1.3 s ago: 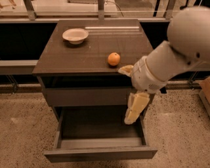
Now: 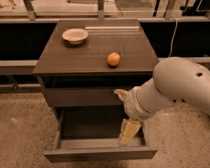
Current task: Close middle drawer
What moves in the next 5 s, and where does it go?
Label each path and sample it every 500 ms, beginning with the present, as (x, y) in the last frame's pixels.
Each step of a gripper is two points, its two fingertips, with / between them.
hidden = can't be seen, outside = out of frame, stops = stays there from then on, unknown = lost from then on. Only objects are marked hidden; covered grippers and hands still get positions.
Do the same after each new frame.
robot gripper: (115, 91)/(121, 144) (122, 102)/(130, 153) (130, 114)/(139, 162) (130, 116)/(139, 163) (125, 119)/(135, 164) (119, 125)/(129, 165) (115, 129)/(124, 167) (113, 131)/(121, 167) (112, 136)/(117, 164) (111, 139)/(113, 160) (109, 137)/(112, 159)

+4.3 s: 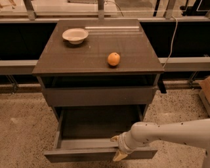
gray wooden drawer: (101, 134) (101, 134) (101, 133) (101, 131) (101, 131) (101, 129) (101, 127) (101, 126) stops
robot gripper: (111, 140)/(114, 160) (110, 138)/(112, 159) (109, 136)/(111, 157) (109, 135)/(111, 153) (109, 134)/(111, 152) (108, 131)/(110, 148) (108, 129)/(110, 144) (109, 127)/(110, 141) (109, 125)/(110, 138) (110, 122)/(111, 135) (110, 129)/(111, 138)

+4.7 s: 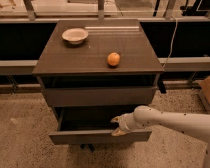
robot gripper: (111, 121)/(112, 135) (110, 133)/(110, 140) (109, 144)/(109, 146) (104, 149)/(104, 151) (99, 151)/(100, 153) (97, 152)/(97, 154) (92, 150)/(92, 152) (88, 147)/(88, 149) (87, 145)/(87, 147) (86, 142)/(86, 144) (85, 138)/(85, 139)

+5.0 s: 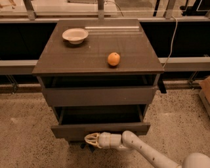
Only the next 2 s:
gray wooden drawer: (101, 120) (101, 119) (101, 117) (101, 116) (101, 114)
robot gripper: (85, 138)/(85, 139) (84, 134)/(85, 136) (84, 131)/(84, 133) (84, 129)/(85, 130) (85, 127)/(86, 128)

